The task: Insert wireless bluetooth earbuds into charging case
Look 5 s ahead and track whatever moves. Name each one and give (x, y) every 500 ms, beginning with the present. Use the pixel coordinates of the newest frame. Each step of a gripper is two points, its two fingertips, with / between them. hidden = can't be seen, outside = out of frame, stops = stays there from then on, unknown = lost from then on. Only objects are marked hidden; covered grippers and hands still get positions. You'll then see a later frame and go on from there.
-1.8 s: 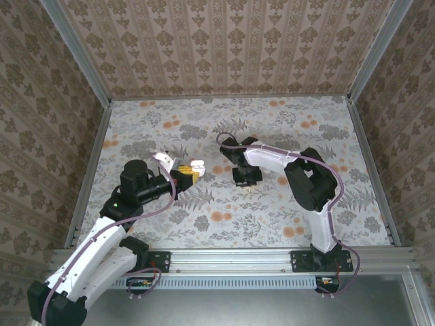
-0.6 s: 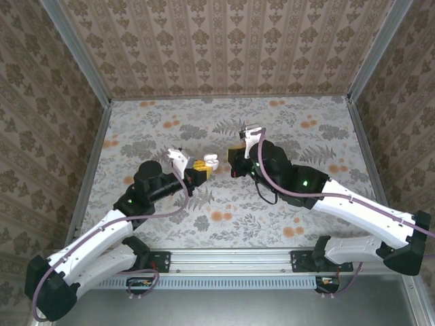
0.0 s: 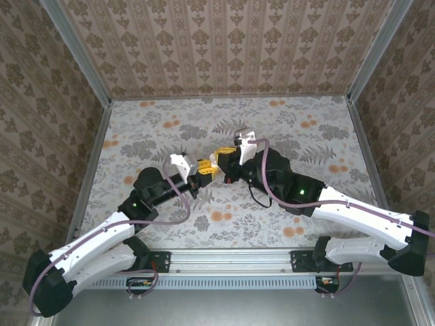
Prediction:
robot's right gripper: (217, 151)/(217, 151) (216, 152)/(216, 152) (215, 153)/(215, 153) (215, 154)/(216, 154) (216, 157)/(216, 157) (216, 158)/(217, 158) (215, 160)/(215, 160) (210, 161)/(218, 158) (214, 151)/(226, 148) (232, 151)/(236, 150) (223, 158)/(225, 158)

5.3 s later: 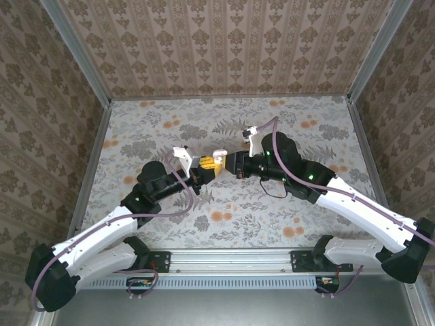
white earbud charging case: (220, 158) (220, 158) (211, 153) (190, 157) stops
white wireless earbud: (222, 160) hidden (215, 156) (194, 157) stops
white wireless earbud: (224, 147) (224, 147) (224, 147) hidden (224, 147) (224, 148) (229, 158) (235, 175) (235, 177) stops
robot's left gripper: (218, 162)/(219, 164) (218, 162)/(219, 164) (209, 158)/(211, 160) (186, 161)/(188, 162) (189, 162)/(191, 163) stops
robot's right gripper: (222, 158)/(224, 158) (220, 160)/(222, 160) (224, 153)/(227, 152) (220, 144)/(228, 143) (214, 138)/(219, 138) (216, 142)/(220, 142) (225, 155)/(229, 154) (226, 172)/(232, 173) (223, 154)/(223, 154) (233, 169)/(233, 169) (236, 177)/(236, 177)

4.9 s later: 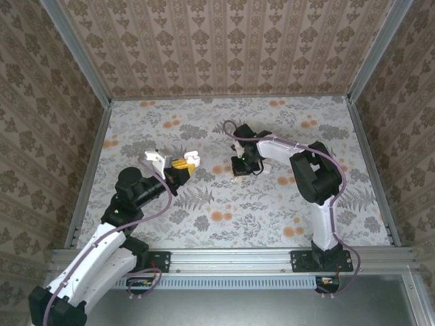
white earbud charging case: (192, 159) (193, 160) (194, 160) (194, 160) (194, 160) (194, 160) (194, 160) (197, 158) (204, 156) (206, 153) (206, 153)
white wireless earbud: (196, 160) (197, 161) (197, 161) (197, 161) (197, 161) (197, 160) (197, 160) (200, 159) (207, 156) stops
white wireless earbud: (235, 179) hidden hidden (232, 183) (233, 183) (234, 183) (234, 182) hidden (218, 146) (213, 147) (209, 148)
robot's left gripper: (190, 163)/(192, 164) (191, 164)/(193, 165) (191, 164)/(193, 165) (192, 164)/(193, 165) (192, 163)/(193, 165) (192, 163)/(193, 165) (192, 163)/(193, 165) (193, 163)/(195, 164) (202, 160)/(204, 161) (204, 157)/(206, 158) (204, 156)/(206, 157)
robot's right gripper: (236, 175)/(236, 175) (235, 184)/(235, 184) (236, 186)/(240, 186) (228, 180)/(236, 178) (227, 181)/(235, 178) (231, 181)/(234, 180) (232, 181)/(234, 181) (230, 162)/(232, 162) (224, 141)/(226, 141) (215, 140)/(217, 140) (211, 141)/(212, 141)

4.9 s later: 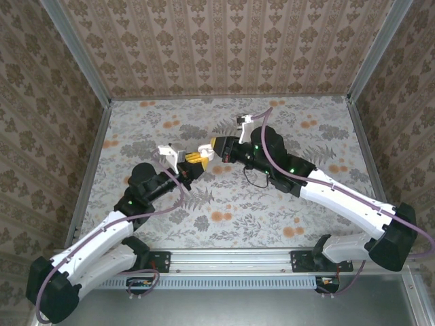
white earbud charging case: (206, 153) (205, 152) (205, 152) (206, 152) (206, 153) (208, 155) (212, 159) (216, 163) (216, 164) (214, 161) (217, 165)
robot's left gripper: (204, 156)/(206, 157) (204, 155)/(206, 157) (204, 155)/(206, 157) (204, 155)/(206, 156) (204, 155)/(206, 157) (204, 155)/(206, 157) (208, 159)/(209, 161) (213, 164)/(214, 166) (213, 164)/(214, 166) (212, 163)/(213, 164) (208, 159)/(209, 160)
robot's right gripper: (212, 140)/(214, 140) (209, 143)/(210, 143) (211, 144)/(212, 144) (210, 146)/(212, 146) (209, 147)/(213, 147) (211, 152)/(218, 151) (223, 135)/(230, 134) (210, 150)/(214, 151) (211, 154)/(215, 154) (211, 154)/(217, 152) (240, 144)/(255, 140)

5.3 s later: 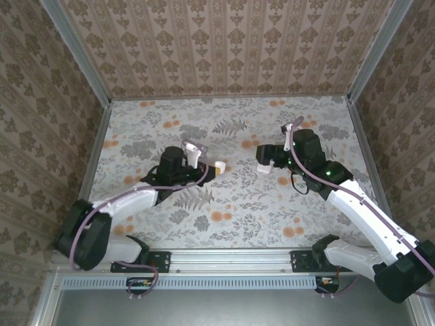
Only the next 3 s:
white earbud charging case: (220, 167) (225, 169) (231, 170) (235, 171) stops
robot's left gripper: (218, 168)/(219, 169) (237, 171)/(239, 171) (226, 168)/(234, 170) (179, 141)/(201, 147) (137, 158)/(161, 159) (133, 158)/(157, 158) (131, 150)/(154, 150)
robot's right gripper: (260, 148)/(283, 147) (289, 161)/(315, 165) (298, 161)/(325, 164) (302, 157)/(328, 161) (299, 149)/(324, 152) (297, 151)/(321, 153) (296, 150)/(320, 153)

